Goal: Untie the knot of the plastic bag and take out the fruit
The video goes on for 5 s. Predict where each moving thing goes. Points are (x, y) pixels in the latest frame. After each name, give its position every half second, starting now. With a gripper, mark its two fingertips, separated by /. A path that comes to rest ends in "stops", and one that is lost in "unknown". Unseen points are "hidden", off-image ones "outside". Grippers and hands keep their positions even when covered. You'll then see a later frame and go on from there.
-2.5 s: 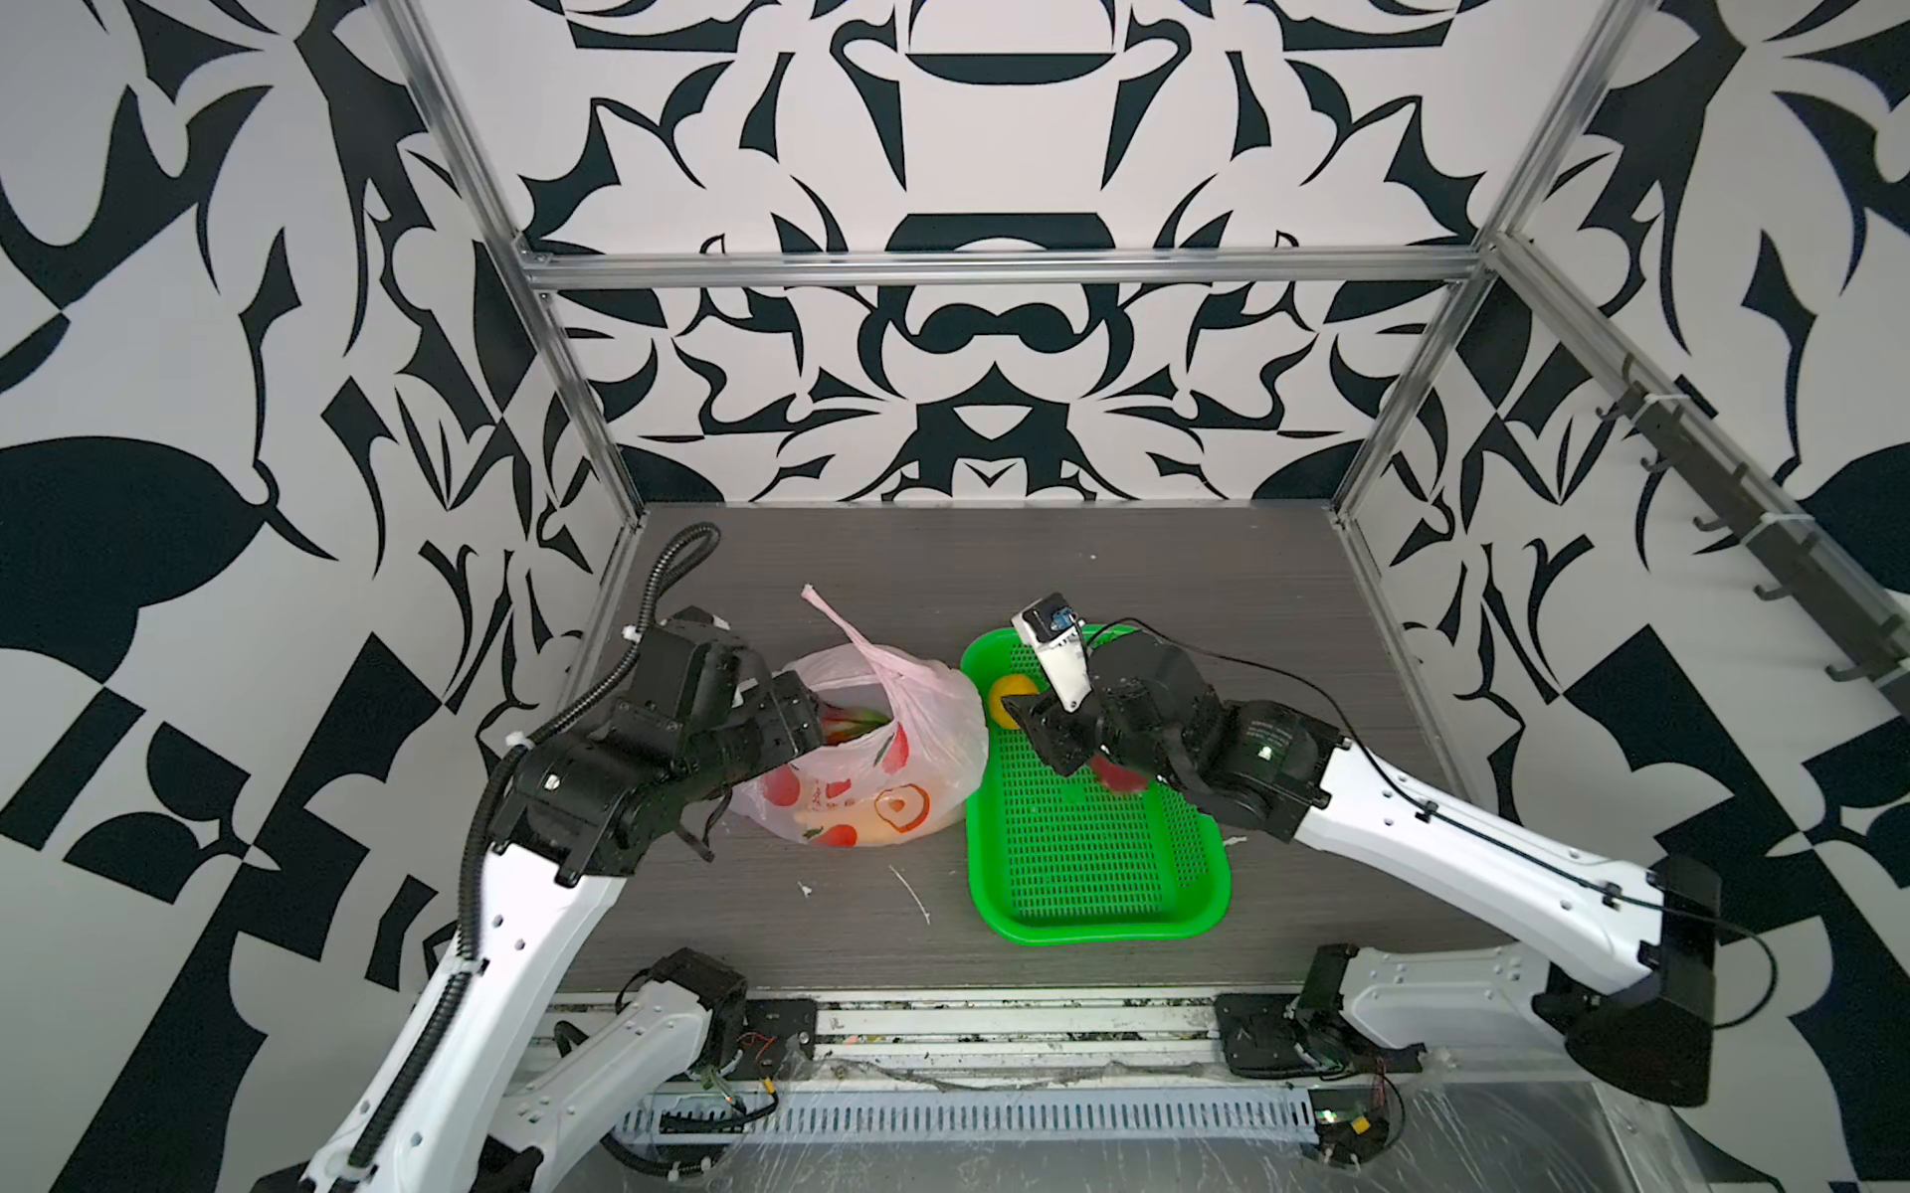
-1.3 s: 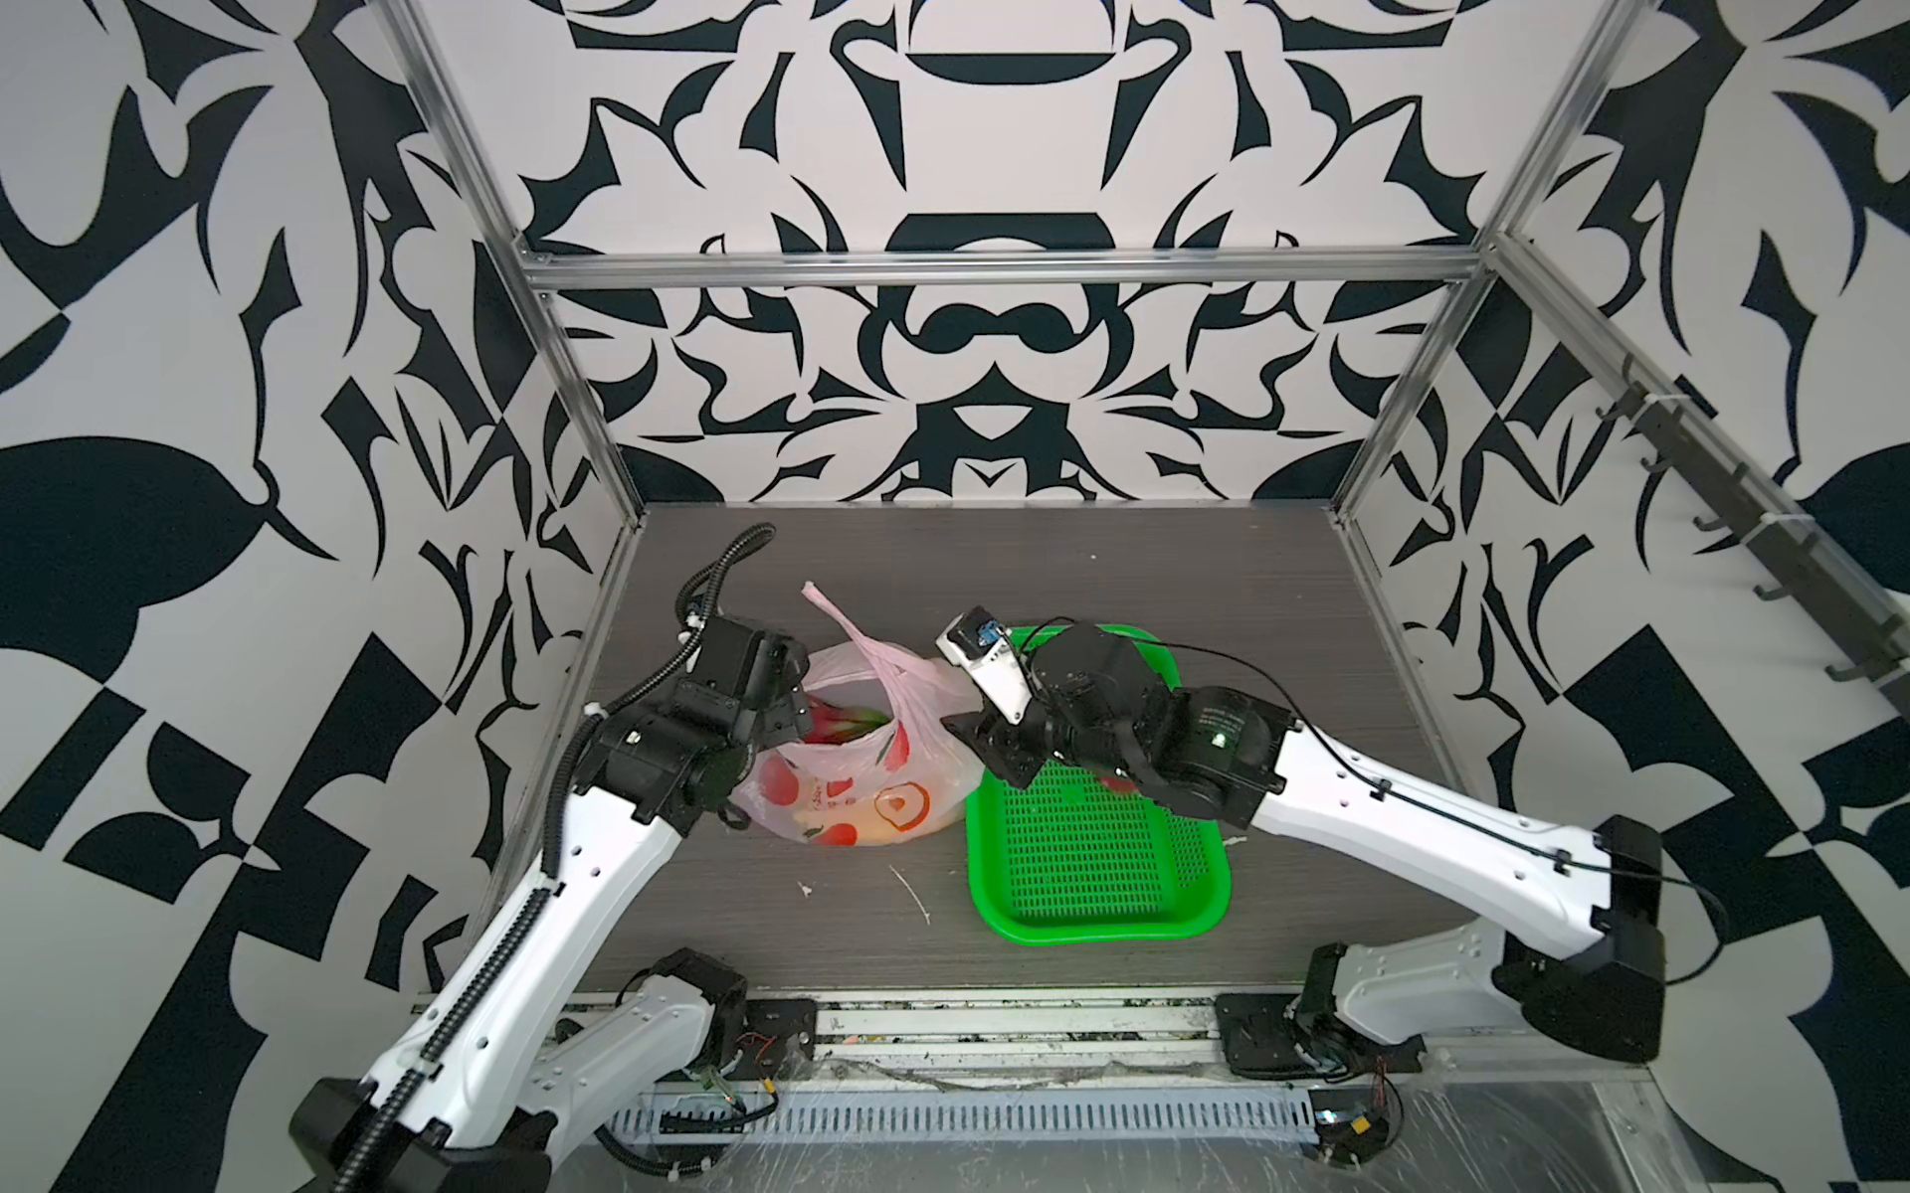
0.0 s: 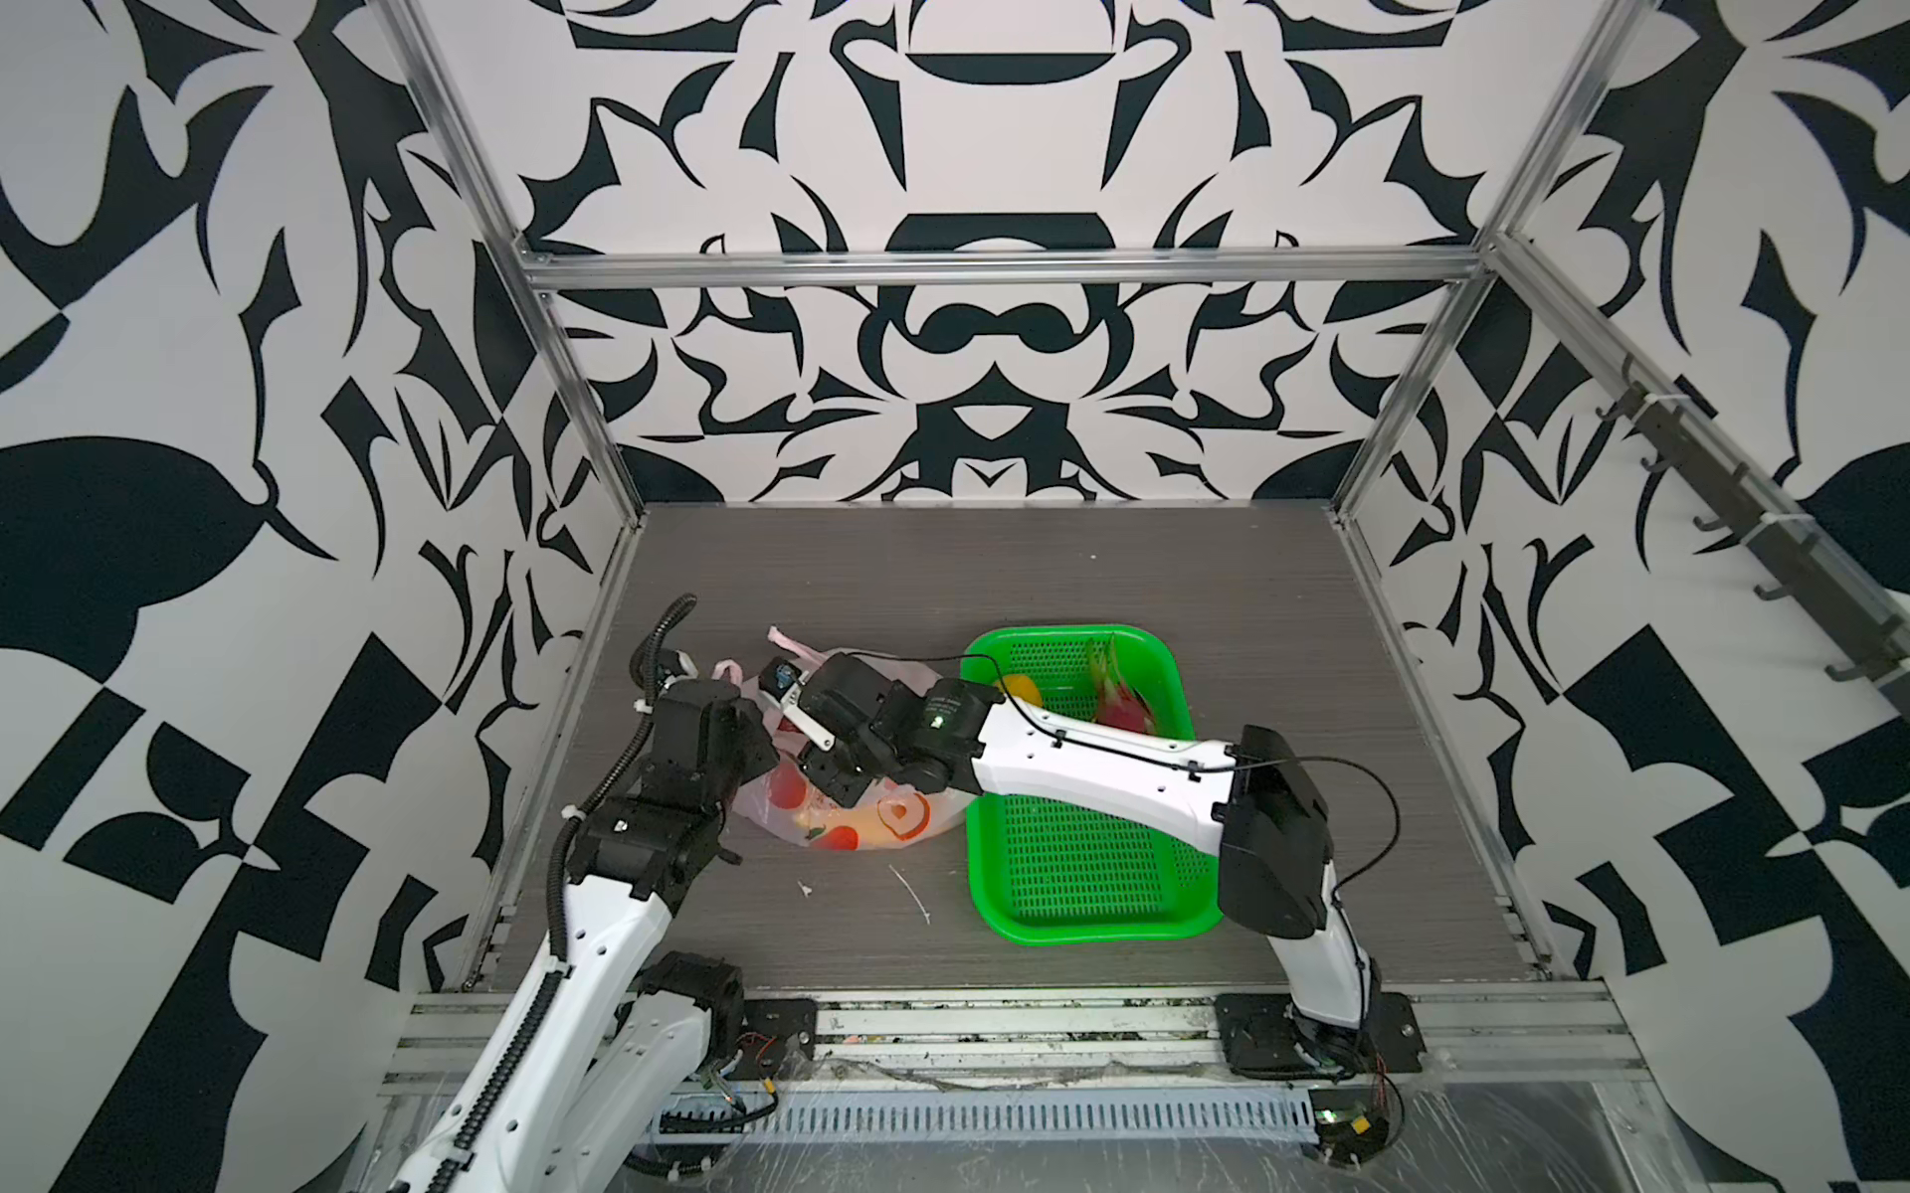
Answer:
robot's left gripper: (730, 725)/(737, 721) (717, 743)/(724, 739) (707, 761)/(714, 756) (711, 771)/(718, 767) (715, 772)/(719, 770) (714, 759)/(718, 757) (723, 760)/(727, 758) (725, 770)/(728, 768) (727, 773)/(730, 771) (731, 750)/(734, 748) (729, 728)/(732, 726)
robot's right gripper: (806, 762)/(825, 738) (808, 826)/(820, 808) (818, 858)/(831, 842) (781, 773)/(798, 757) (780, 756)/(797, 741) (803, 740)/(820, 723) (803, 749)/(815, 738) (801, 795)/(807, 789) (802, 748)/(808, 744) (802, 725)/(809, 717) (801, 737)/(815, 716)

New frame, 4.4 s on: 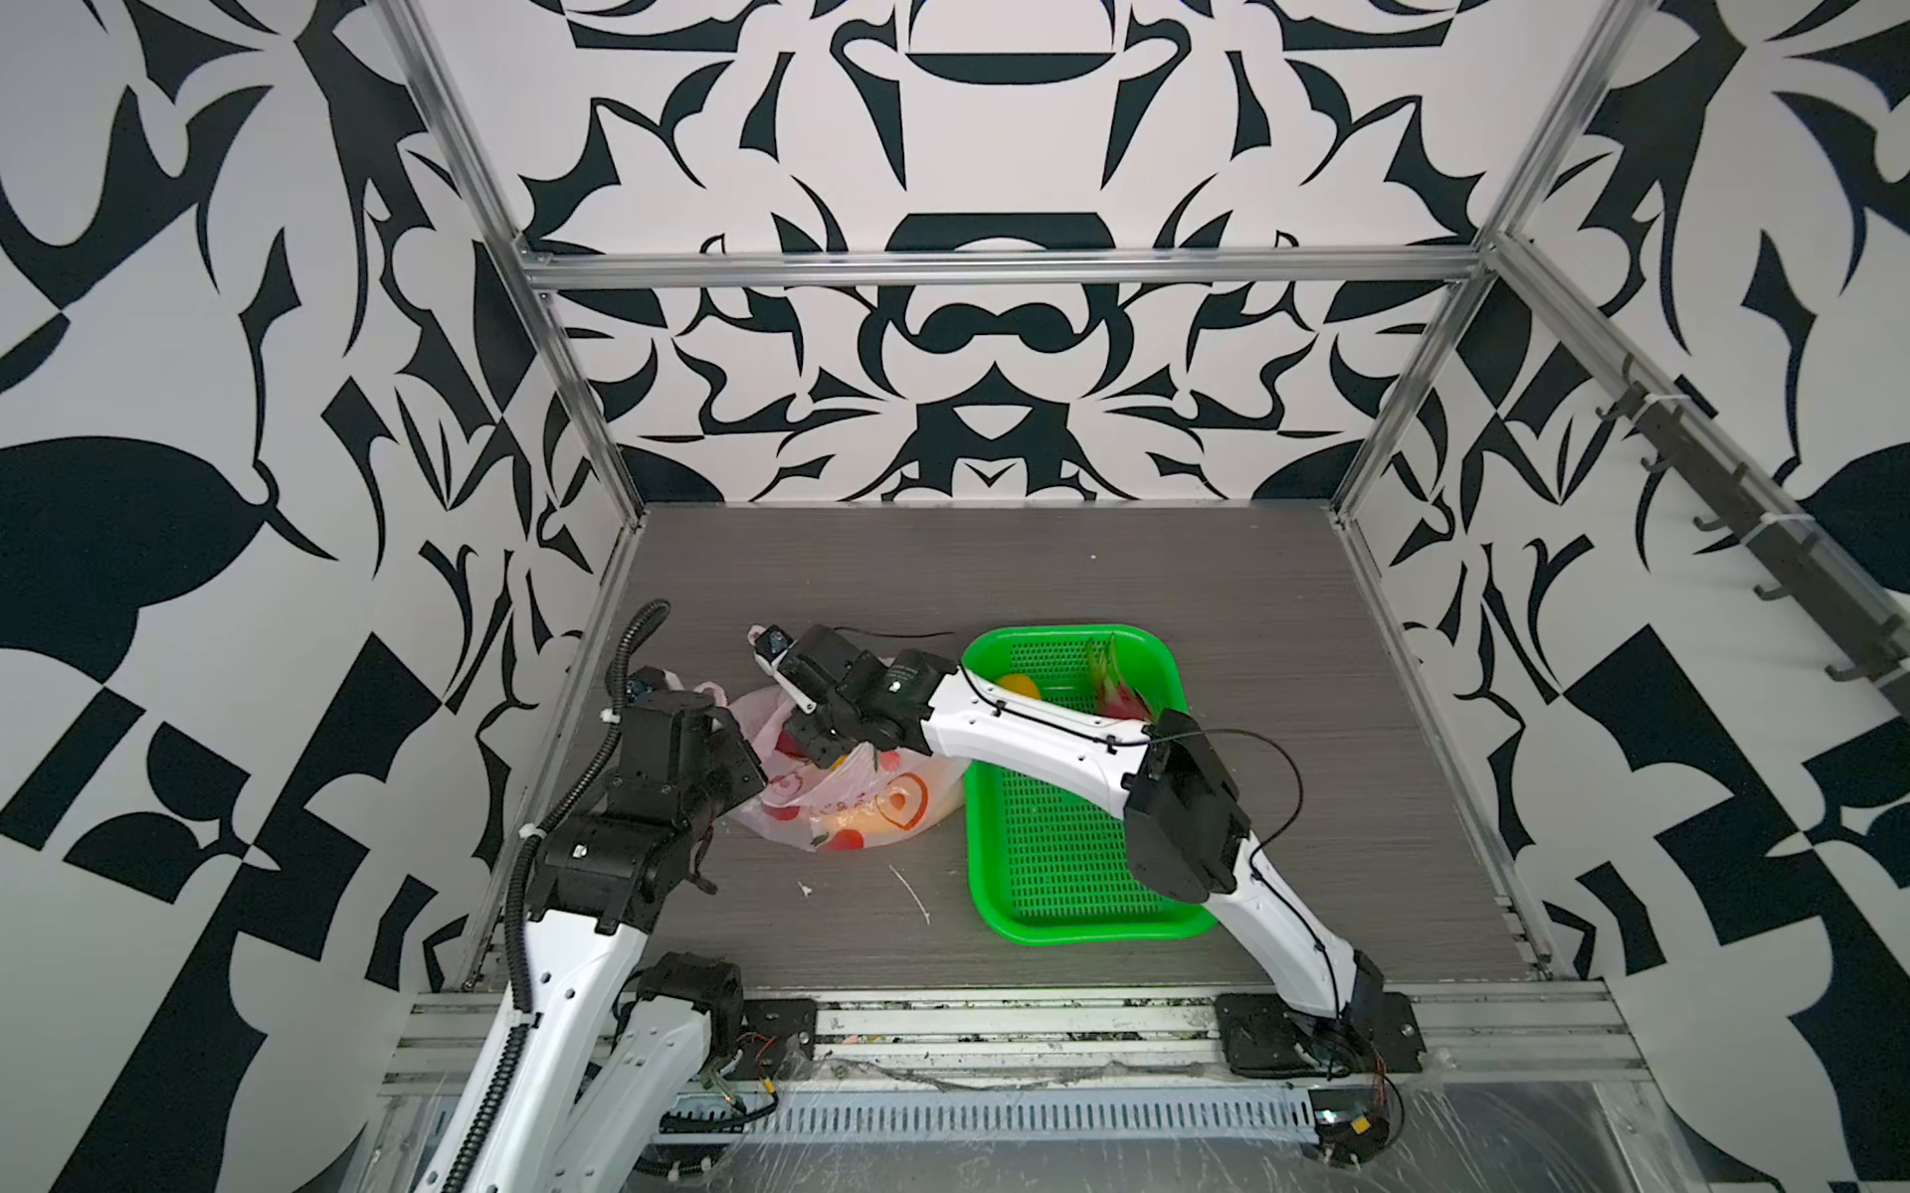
robot's left gripper: (730, 752)/(733, 750) (730, 735)/(733, 733) (730, 698)/(732, 697) (727, 692)/(729, 691) (733, 706)/(735, 705) (734, 729)/(736, 728) (730, 728)/(731, 727) (721, 727)/(722, 726) (734, 732)/(736, 731) stops
robot's right gripper: (803, 723)/(811, 716) (802, 739)/(814, 722) (799, 739)/(820, 700) (781, 734)/(801, 684) (786, 746)/(803, 695) (775, 745)/(791, 694) (781, 738)/(792, 699) (806, 737)/(817, 702) (820, 723)/(824, 712) (822, 724)/(825, 716) (810, 790)/(813, 781)

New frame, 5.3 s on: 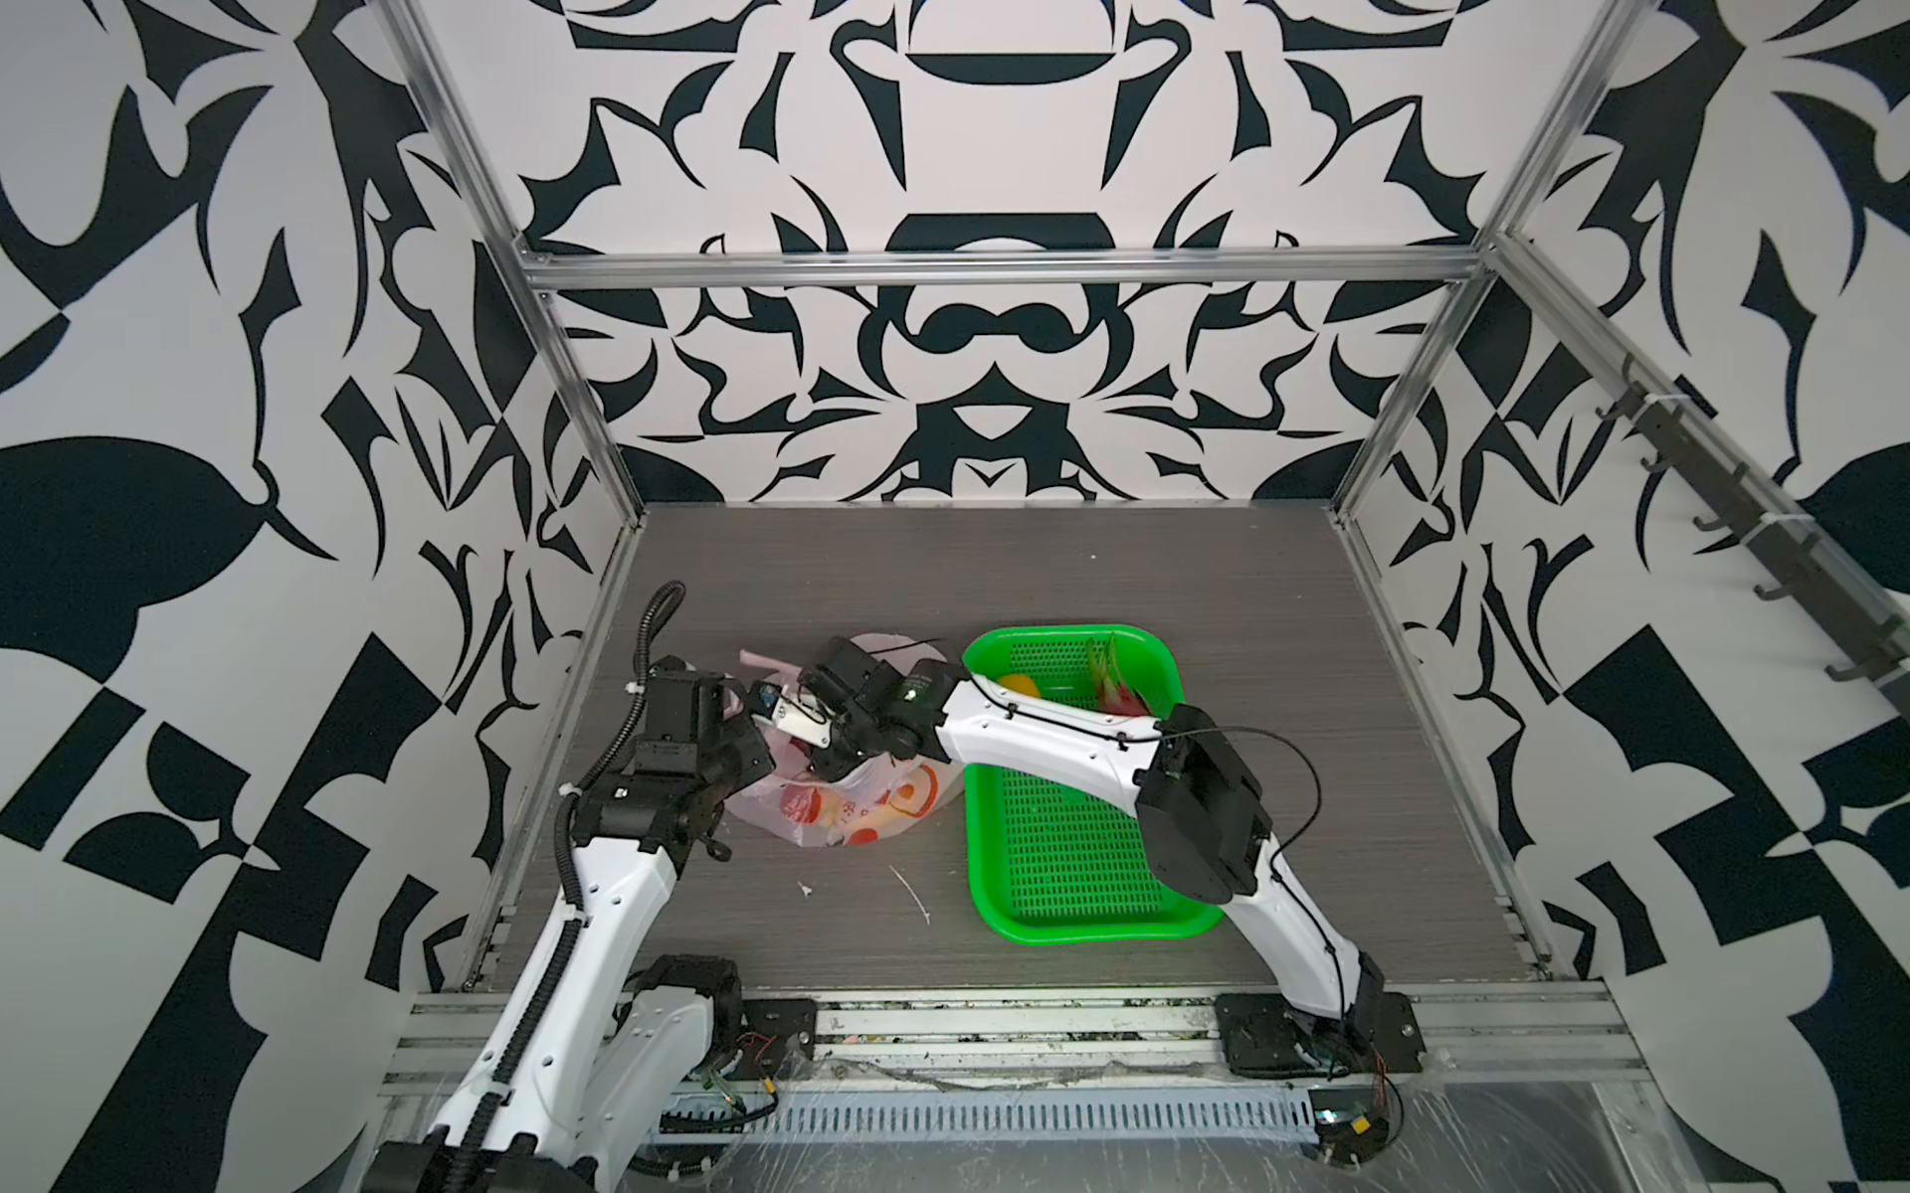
pink plastic bag: (845, 746) (847, 743) (847, 738) (850, 729) (854, 719) (854, 701) (856, 695) (858, 689) (858, 691) stops
robot's left gripper: (739, 746)/(740, 745) (742, 744)/(744, 743) (746, 733)/(748, 732) (753, 712)/(754, 711) (758, 702)/(760, 701) (766, 693)/(767, 693) (768, 693)/(769, 693) (767, 690)/(769, 689) (763, 688)/(765, 688) (749, 672)/(750, 671) (743, 666)/(745, 665)
robot's right gripper: (814, 754)/(819, 740) (802, 709)/(815, 673) (811, 734)/(827, 684) (805, 722)/(822, 669) (803, 720)/(821, 667) (805, 697)/(828, 644) (818, 682)/(844, 630) (817, 664)/(837, 625) (823, 666)/(842, 629) (827, 694)/(842, 655) (839, 700)/(857, 661)

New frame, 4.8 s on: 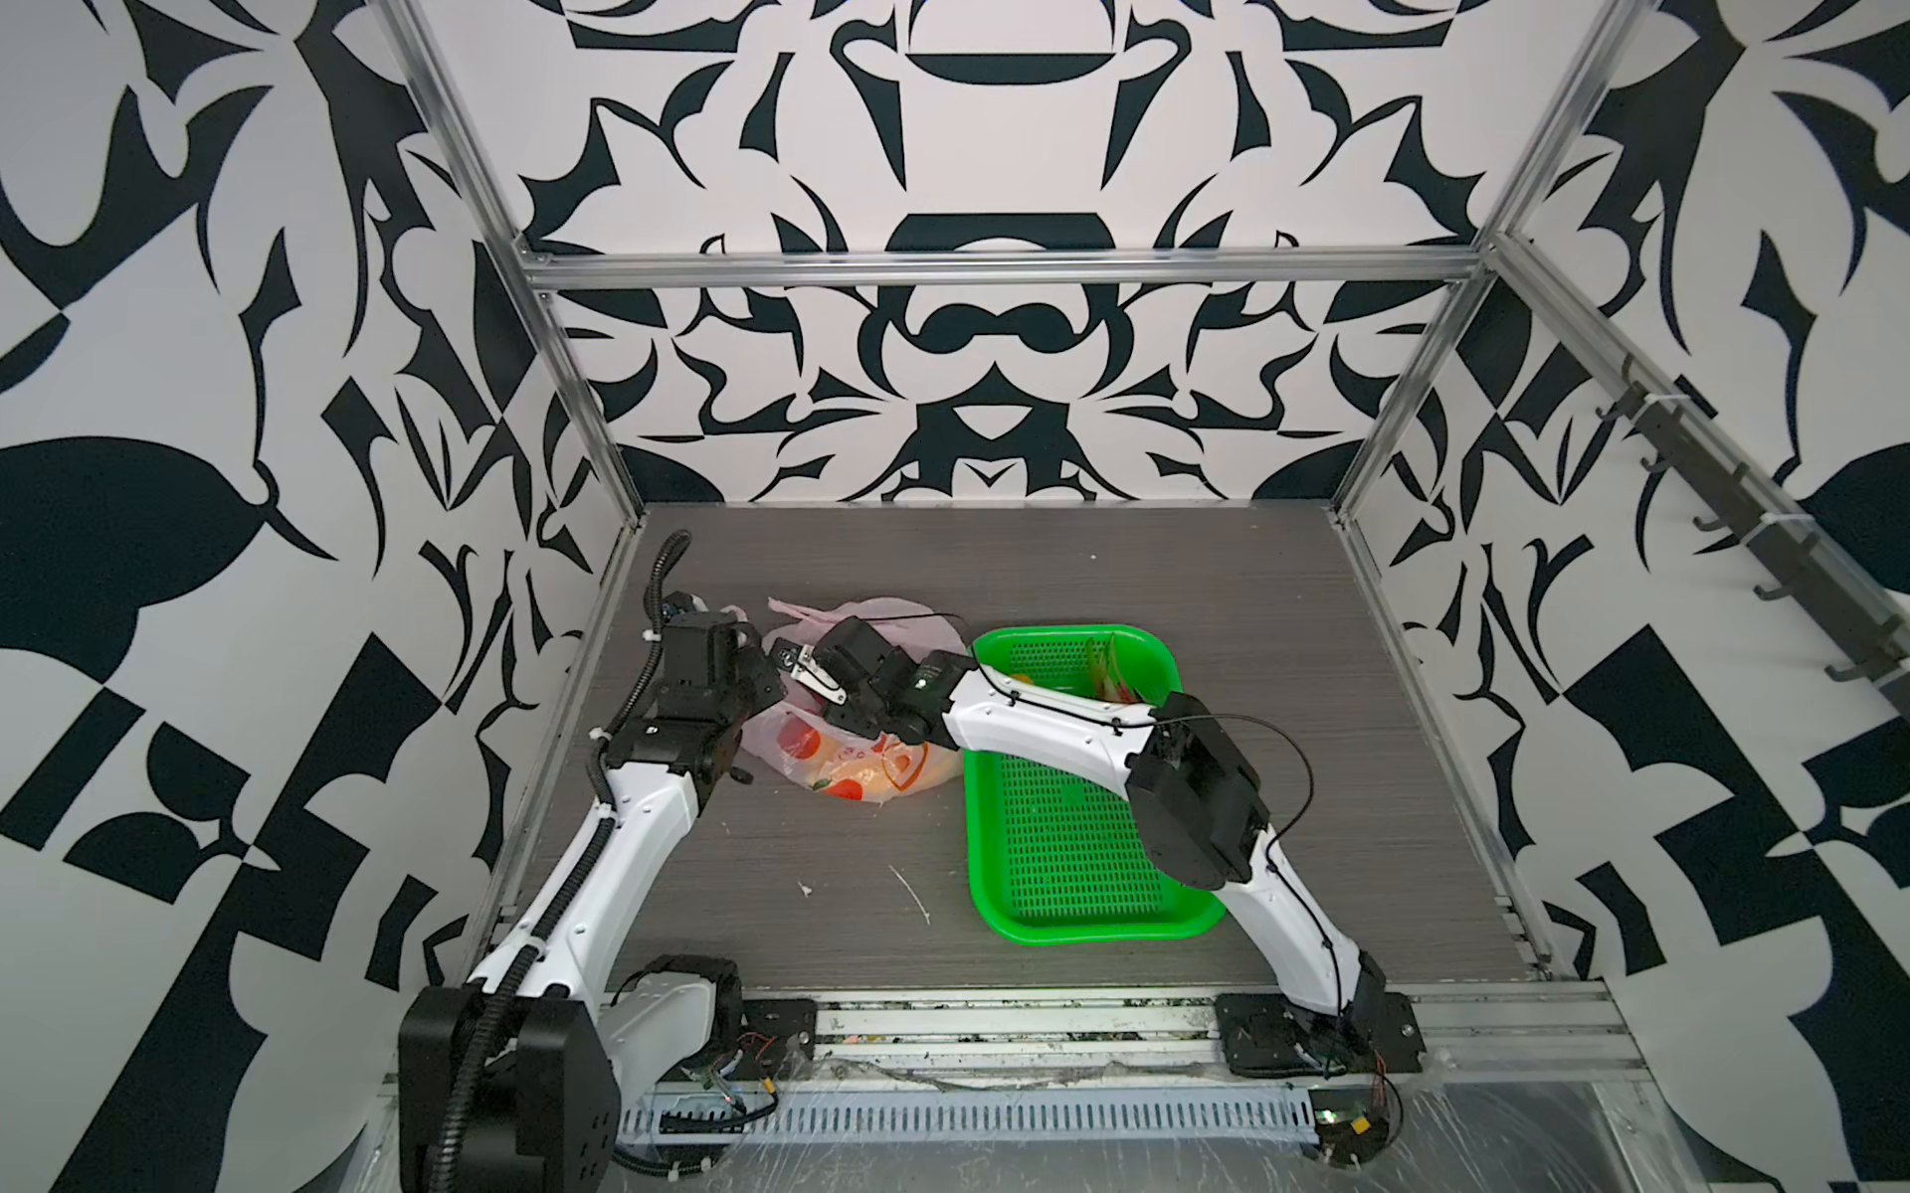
pink dragon fruit: (824, 695) (823, 691) (820, 685) (818, 680) (815, 668) stops
robot's left gripper: (747, 666)/(749, 666) (742, 664)/(745, 662) (724, 644)/(770, 614) (727, 649)/(781, 613) (714, 673)/(775, 636) (708, 668)/(772, 629) (760, 706)/(805, 671) (783, 706)/(819, 669) (793, 664)/(821, 630) (785, 657)/(814, 625) (773, 671)/(811, 634)
robot's right gripper: (834, 698)/(851, 659) (841, 696)/(859, 656) (840, 696)/(860, 657) (836, 696)/(857, 657) (823, 679)/(846, 641) stops

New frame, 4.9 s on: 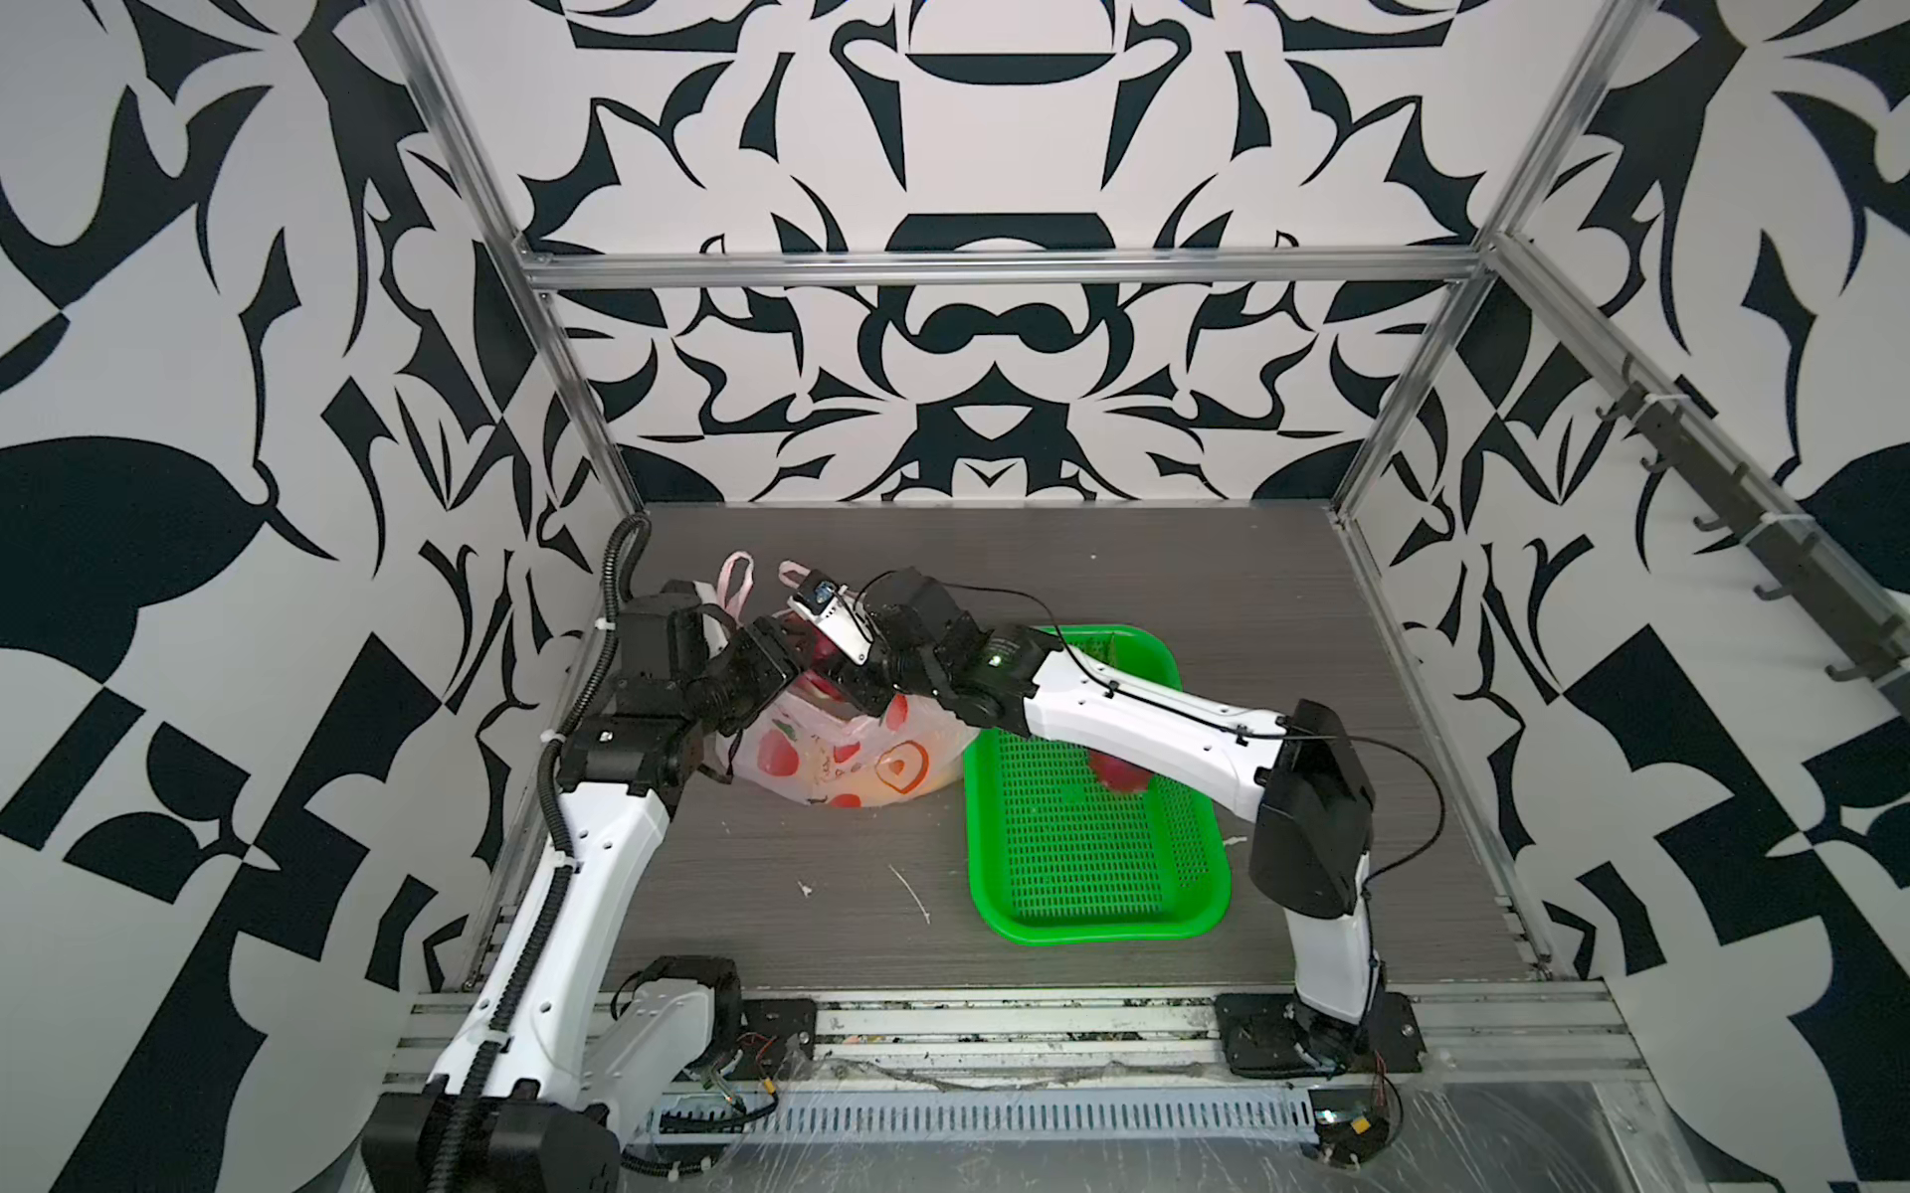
pink dragon fruit: (812, 653) (815, 659) (815, 657) (814, 654) (811, 648) (809, 641) (809, 639) (810, 638) (799, 622) (775, 591) (753, 516)
robot's left gripper: (777, 668)/(810, 634) (772, 688)/(822, 638) (786, 680)/(829, 630) (791, 672)/(829, 623) (791, 653)/(819, 615) (789, 651)/(813, 618) (791, 649)/(815, 619) (789, 645)/(814, 616) (767, 612)/(797, 585) (717, 595)/(762, 572) (690, 519)/(743, 499)
robot's right gripper: (815, 668)/(840, 633) (816, 672)/(841, 637) (812, 677)/(837, 641) (812, 673)/(838, 638) (810, 659)/(837, 626) (808, 658)/(834, 626) (813, 661)/(843, 623) (813, 687)/(846, 639) (870, 644)/(909, 598) (902, 634)/(943, 592) (922, 632)/(964, 590)

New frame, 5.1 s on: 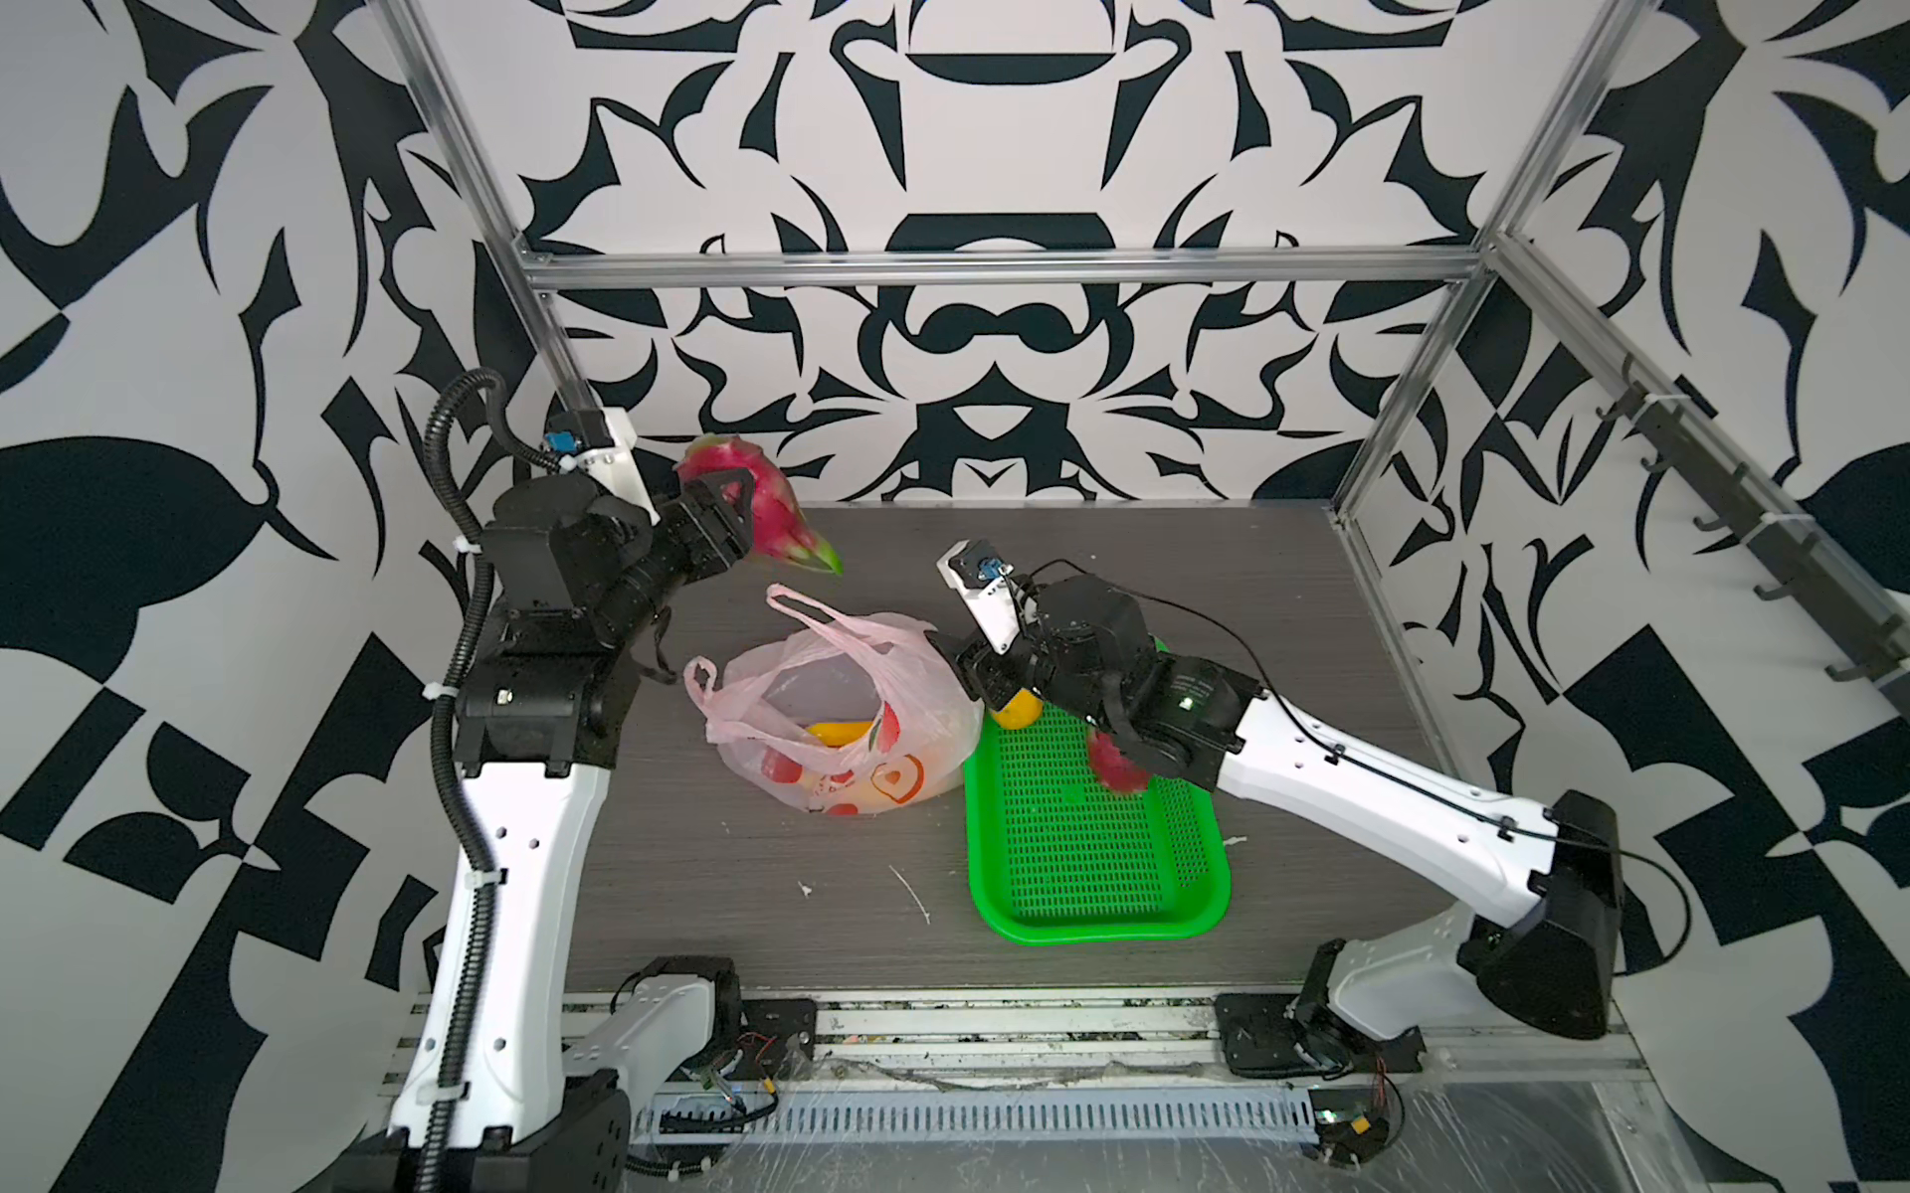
pink dragon fruit: (749, 501) (821, 426) (910, 447) (979, 547) (1054, 653) (1065, 747) (1056, 793) stops
robot's left gripper: (692, 496)/(745, 477) (763, 417)/(802, 396) (854, 428)/(890, 406) (941, 496)/(979, 478) (1021, 614)/(1065, 601) (1040, 708)/(1090, 703) (1027, 750)/(1078, 749) (1013, 758)/(1083, 755) (1013, 733)/(1091, 729) (944, 626)/(1025, 617) (710, 718)/(800, 695)
robot's right gripper: (929, 632)/(972, 592) (1000, 618)/(1049, 585) (1093, 616)/(1144, 598) (1145, 622)/(1198, 612) (1160, 633)/(1212, 624) (1173, 637)/(1227, 629) (1179, 652)/(1233, 644) (1174, 654)/(1228, 645) (1169, 655)/(1221, 646) (1154, 644)/(1199, 633) (1032, 655)/(1069, 631)

